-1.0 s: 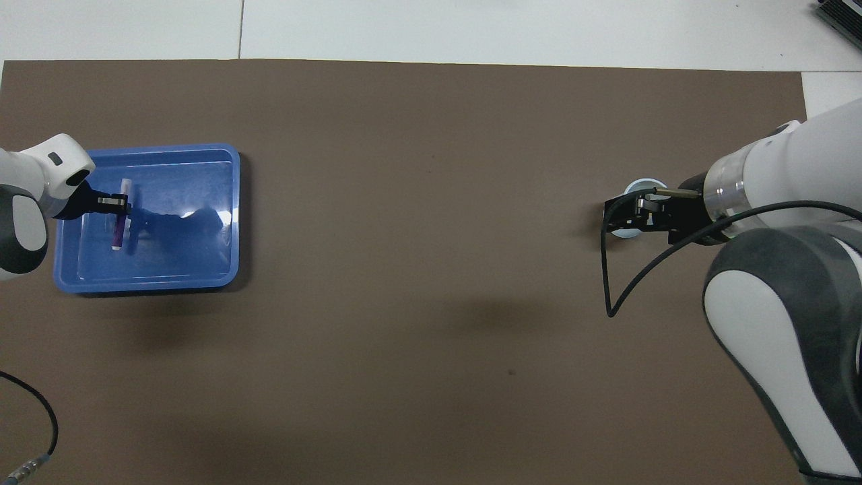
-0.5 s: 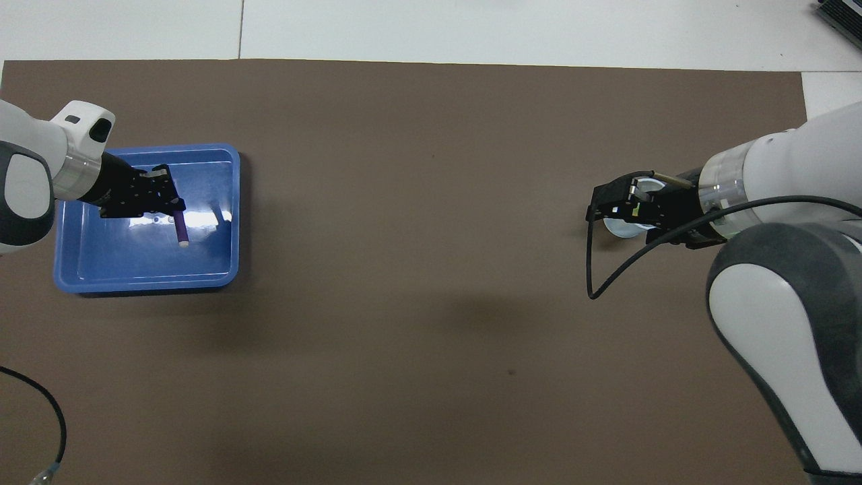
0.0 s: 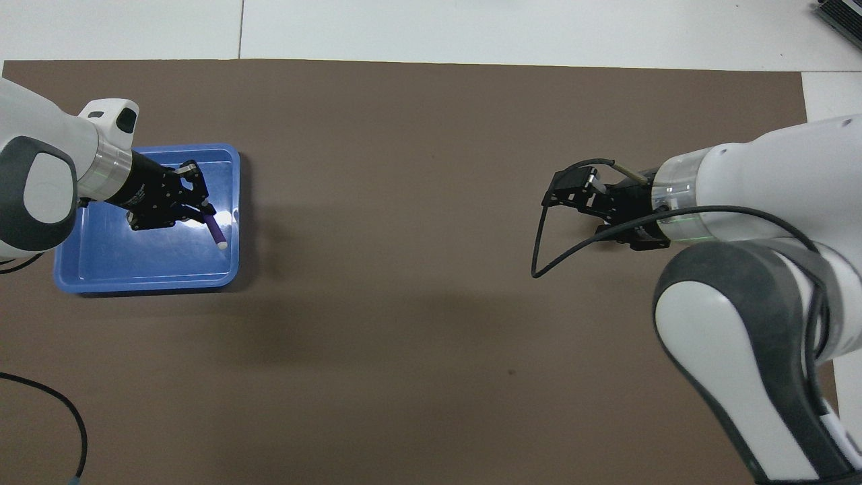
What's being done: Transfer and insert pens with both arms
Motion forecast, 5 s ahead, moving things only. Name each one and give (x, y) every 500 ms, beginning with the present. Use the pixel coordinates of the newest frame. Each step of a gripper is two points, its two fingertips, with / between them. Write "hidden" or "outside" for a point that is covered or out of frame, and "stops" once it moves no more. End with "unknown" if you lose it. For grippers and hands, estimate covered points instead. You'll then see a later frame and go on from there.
purple pen: (210, 225) (289, 220) (340, 217) (388, 226) (400, 230) (400, 231) (400, 232) (402, 232) (413, 231) (519, 221) (637, 219)
robot's left gripper: (227, 209)/(220, 216) (296, 210)/(292, 219) (352, 212)/(350, 222) (391, 217)/(390, 227) (398, 222)/(396, 232) (398, 222)/(396, 232) (401, 224)/(399, 234) (401, 222)/(399, 234) (396, 187)/(386, 245) (372, 185)/(351, 242) (311, 189)/(264, 223)
robot's right gripper: (558, 231)/(512, 196) (459, 232)/(417, 197) (421, 248)/(376, 217) (427, 248)/(382, 226) (436, 240)/(408, 227) (435, 238)/(409, 226) (423, 233)/(411, 228) (422, 232)/(412, 227) (433, 225)/(423, 221) (538, 206)/(529, 201) (657, 217)/(645, 215)

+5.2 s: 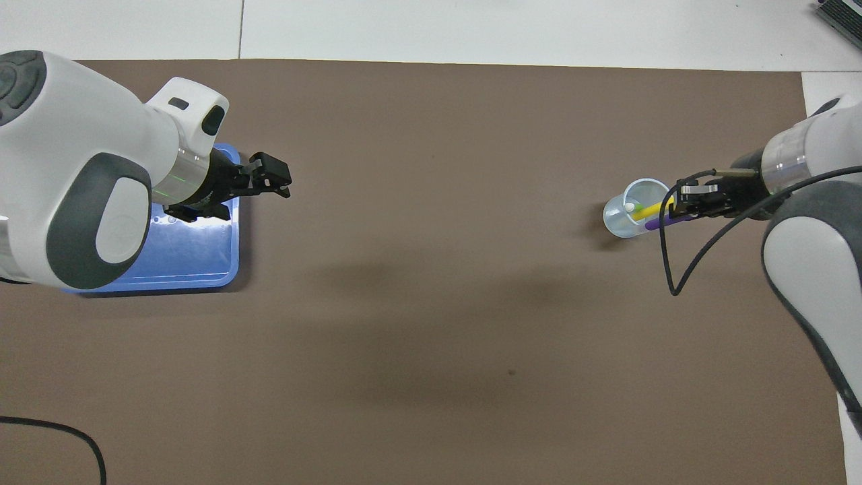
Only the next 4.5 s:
purple pen: (669, 220) (687, 199) (674, 187) (658, 185) (653, 186) (651, 188) (650, 190) (649, 192) (652, 198) (652, 199)
robot's left gripper: (287, 189)/(234, 213) (221, 179)/(159, 179) (203, 176)/(139, 176) (133, 182)/(67, 179) (100, 195)/(31, 189) (97, 199)/(26, 192) (93, 213)/(19, 203) (95, 225)/(19, 220) stops
robot's right gripper: (681, 213)/(669, 212) (713, 189)/(701, 190) (691, 176)/(680, 177) (673, 176)/(662, 177) (672, 176)/(661, 177) (672, 179)/(661, 179) (667, 184)/(657, 185) (669, 186)/(658, 187) (694, 182)/(645, 185) (732, 201)/(672, 206)

